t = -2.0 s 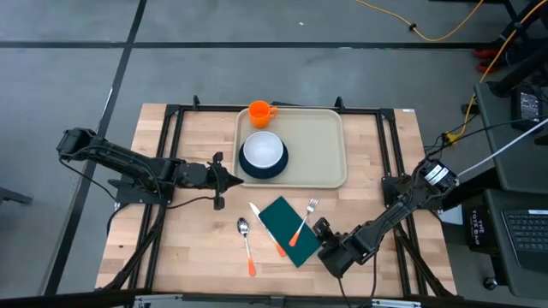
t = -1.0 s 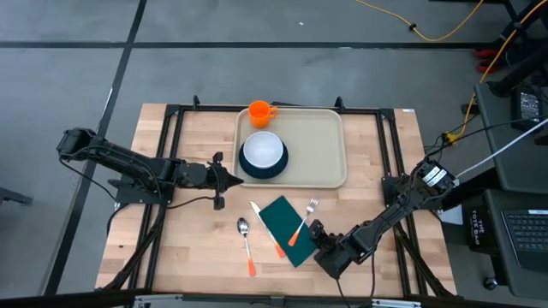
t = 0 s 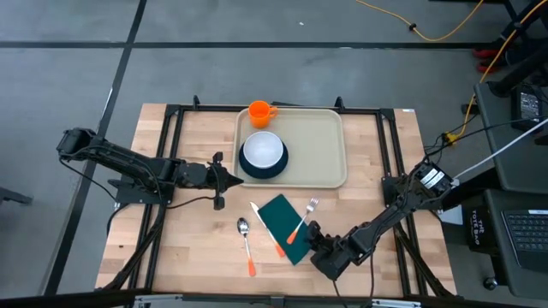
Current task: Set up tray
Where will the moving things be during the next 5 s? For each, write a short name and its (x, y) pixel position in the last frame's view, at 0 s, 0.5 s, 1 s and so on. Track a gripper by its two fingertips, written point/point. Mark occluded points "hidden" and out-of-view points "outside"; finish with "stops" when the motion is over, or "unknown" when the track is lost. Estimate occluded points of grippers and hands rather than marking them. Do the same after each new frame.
dark green napkin: (287, 229) (286, 228) (287, 228) (290, 236) (293, 244) (295, 245) (301, 231) (295, 189) (302, 168) (304, 148) (306, 132)
robot's right gripper: (308, 246)/(303, 239) (306, 244)/(305, 242) (307, 246)/(306, 245) (306, 244)/(306, 243) (305, 251)/(304, 250) (305, 246)/(305, 245) (306, 221)/(305, 219) (303, 181)/(303, 180) (311, 161)/(311, 160) (320, 143)/(320, 142) (317, 120)/(318, 119)

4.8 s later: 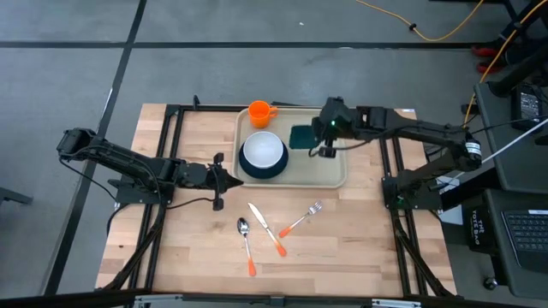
dark green napkin: (306, 137) (307, 125) (309, 114) (311, 103) (310, 115) (310, 123) (311, 130) (311, 135) (311, 137) stops
robot's right gripper: (315, 128)/(315, 127) (318, 111)/(318, 110) (318, 110)/(318, 109) (319, 96)/(319, 95) (316, 121)/(316, 120) (315, 129)/(315, 128) (314, 134)/(314, 133) (316, 147)/(316, 147) (315, 153)/(315, 152) (315, 158)/(315, 157) (314, 160)/(314, 159)

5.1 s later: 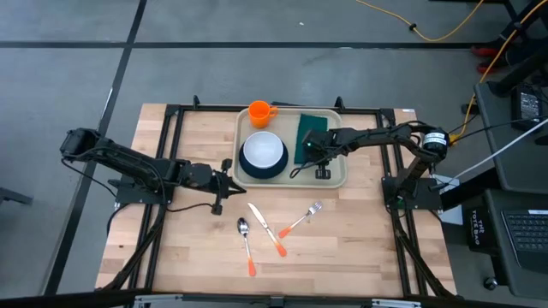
robot's left gripper: (246, 192)/(246, 192) (245, 181)/(245, 181) stops
robot's right gripper: (314, 160)/(314, 159) (316, 162)/(316, 161) (318, 161)/(318, 160) (319, 164)/(318, 163) (320, 164)/(319, 162) (320, 167)/(320, 164) (320, 171)/(319, 160) (325, 168)/(324, 157) (329, 168)/(329, 157) (330, 172)/(331, 161) (320, 161)/(321, 154)

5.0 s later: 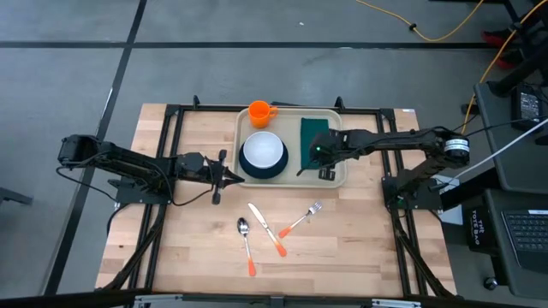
robot's left gripper: (245, 181)/(245, 181) (245, 181)/(245, 181) (245, 181)/(245, 181) (245, 181)/(245, 181) (246, 180)/(245, 180) (244, 192)/(244, 192) stops
robot's right gripper: (320, 161)/(321, 154) (323, 166)/(323, 166) (322, 168)/(322, 168) (318, 161)/(318, 161) (311, 171)/(311, 171) (308, 192)/(308, 192) (304, 191)/(305, 190) (295, 200)/(295, 200) (286, 215)/(286, 214) (293, 224)/(294, 224) (297, 220)/(301, 221)

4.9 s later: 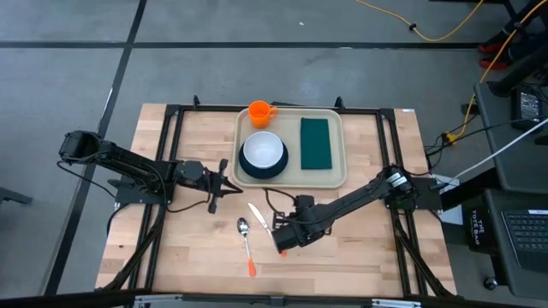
robot's right gripper: (297, 221)/(300, 222) (294, 218)/(303, 222) (296, 217)/(304, 222) (302, 217)/(310, 220) (303, 218)/(312, 220) (306, 218)/(311, 219) (311, 218)/(313, 218) (309, 218)/(314, 218) (306, 219)/(312, 219) (307, 219)/(309, 219) (313, 220)/(314, 220)

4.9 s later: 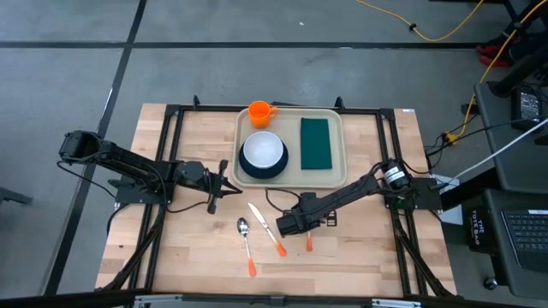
orange-handled fork: (308, 225) (312, 225) (314, 221) (319, 218) (320, 211) (318, 193) (320, 172) (323, 151) (321, 140) stops
robot's left gripper: (242, 193)/(242, 193) (242, 193)/(242, 193) (242, 195)/(242, 195) (241, 197)/(241, 197) (239, 198)/(239, 198) (241, 197)/(241, 197) (244, 194)/(244, 194) (246, 182)/(246, 182) (247, 178)/(247, 178) (247, 181)/(247, 181) (248, 173)/(248, 173)
robot's right gripper: (309, 220)/(310, 220) (314, 219)/(315, 219) (315, 216)/(316, 216) (317, 217)/(318, 217) (317, 203)/(317, 203) (318, 188)/(319, 188) (324, 171)/(324, 171) (322, 143)/(323, 143) (318, 134)/(319, 134) stops

